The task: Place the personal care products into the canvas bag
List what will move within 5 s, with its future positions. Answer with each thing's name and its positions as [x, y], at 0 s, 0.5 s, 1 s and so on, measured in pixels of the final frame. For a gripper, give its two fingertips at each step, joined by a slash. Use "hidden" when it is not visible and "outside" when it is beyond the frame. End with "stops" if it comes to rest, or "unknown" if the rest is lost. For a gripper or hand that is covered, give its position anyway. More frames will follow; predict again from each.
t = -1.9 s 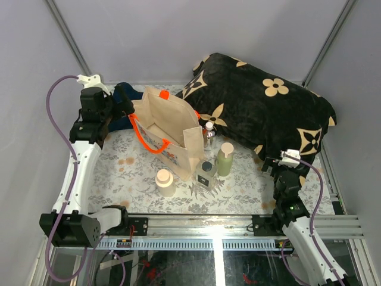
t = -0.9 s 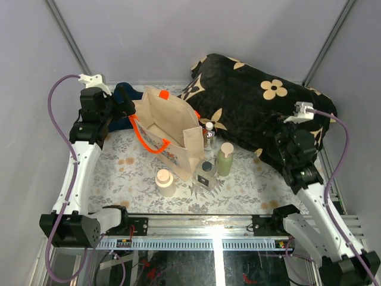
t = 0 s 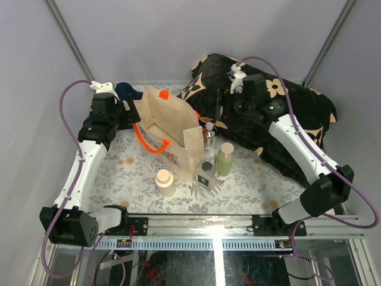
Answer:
silver bottle with white cap: [208, 137] [208, 137] [208, 137] [210, 138] [198, 123] [186, 109] [174, 109] [171, 130] [175, 142] [178, 144] [177, 147]
robot's left gripper: [117, 119]/[138, 113] [124, 125]/[136, 121] [122, 125]/[135, 120] [122, 125]/[135, 120] [125, 125]/[136, 122] stops
robot's right gripper: [207, 114]/[224, 112] [205, 124]/[222, 121] [202, 129]/[210, 126] [208, 129]/[214, 127] [205, 98]/[212, 95] [188, 82]/[195, 77] [164, 87]/[169, 80] [168, 126]/[172, 121] [172, 133]/[176, 128] [176, 135]/[180, 130] [172, 138]/[178, 128]

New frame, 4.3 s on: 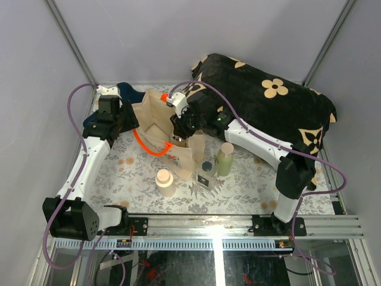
green pump bottle: [224, 160] [224, 160] [224, 160] [224, 160] [224, 160] [224, 160] [226, 154] [224, 134] [207, 89] [189, 108] [180, 120]
robot's left gripper: [126, 124]/[137, 121] [126, 125]/[137, 121] [125, 125]/[137, 121] [131, 123]/[133, 123] [132, 123]/[134, 123] [133, 123]/[134, 122] stops
robot's right gripper: [175, 133]/[179, 128] [174, 137]/[179, 130] [173, 133]/[181, 123] [210, 109]/[229, 103] [221, 147]/[240, 145] [220, 153]/[234, 152] [222, 153]/[233, 151] [225, 125]/[236, 121] [207, 88]/[219, 82] [172, 98]/[181, 88] [163, 107]/[170, 99]

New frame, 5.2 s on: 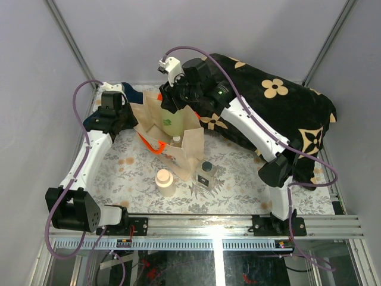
green pump bottle: [173, 119] [171, 114] [174, 109] [172, 104] [169, 115] [168, 127] [168, 129] [167, 132] stops
robot's right gripper: [162, 105]/[169, 97] [160, 102]/[167, 94] [161, 96]/[168, 87] [156, 88]/[163, 78] [153, 103]/[159, 94] [161, 123]/[166, 115] [160, 114]/[169, 102] [184, 116]/[197, 102] [202, 157]/[214, 142] [203, 178]/[213, 162] [203, 180]/[210, 169]

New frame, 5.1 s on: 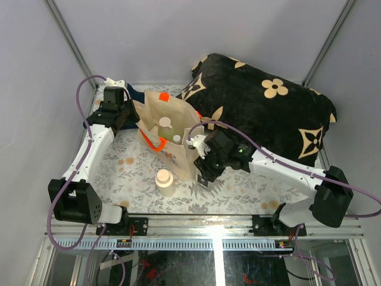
clear square bottle with dark cap: [205, 175] [208, 173] [198, 152] [187, 126] [156, 109] [150, 121] [152, 127] [154, 131] stops
robot's right gripper: [204, 178]/[209, 170] [208, 175]/[214, 166] [199, 152]/[205, 142] [185, 124]/[192, 113] [153, 108]/[160, 97] [146, 121]/[151, 111] [146, 126]/[152, 117] [151, 129]/[157, 121] [144, 126]/[153, 112] [159, 118]/[170, 101] [168, 151]/[179, 132]

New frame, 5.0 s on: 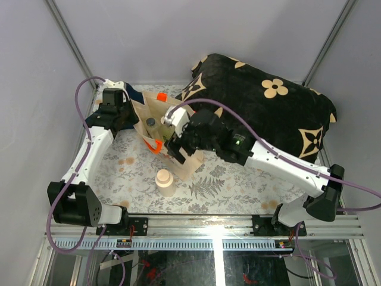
beige round bottle: [166, 183] [166, 183] [166, 183] [166, 183] [166, 183] [166, 183] [167, 178] [171, 163] [173, 146] [173, 109] [172, 103]
robot's right gripper: [168, 152]/[179, 133] [164, 176]/[172, 156] [166, 188]/[170, 167] [164, 191]/[166, 171] [162, 192]/[164, 172] [161, 191]/[163, 175] [162, 191]/[165, 175] [167, 171]/[173, 153] [166, 147]/[175, 129] [167, 105]/[179, 88] [165, 107]/[175, 93]

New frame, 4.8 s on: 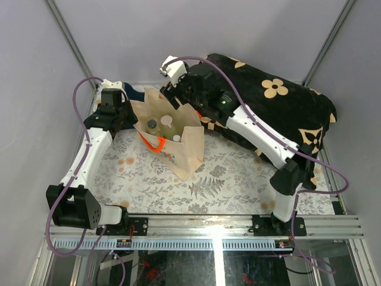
beige round bottle: [172, 100] [171, 106] [170, 112] [171, 114] [174, 114] [182, 118] [184, 128] [186, 134] hidden [185, 137] [185, 136]
robot's right gripper: [166, 95]/[178, 80] [165, 110]/[175, 97] [165, 111]/[175, 99] [166, 116]/[175, 104] [172, 116]/[182, 104] [181, 121]/[192, 108] [184, 137]/[193, 123] [187, 142]/[194, 128] [183, 152]/[190, 139] [181, 150]/[190, 133] [183, 123]/[198, 105]

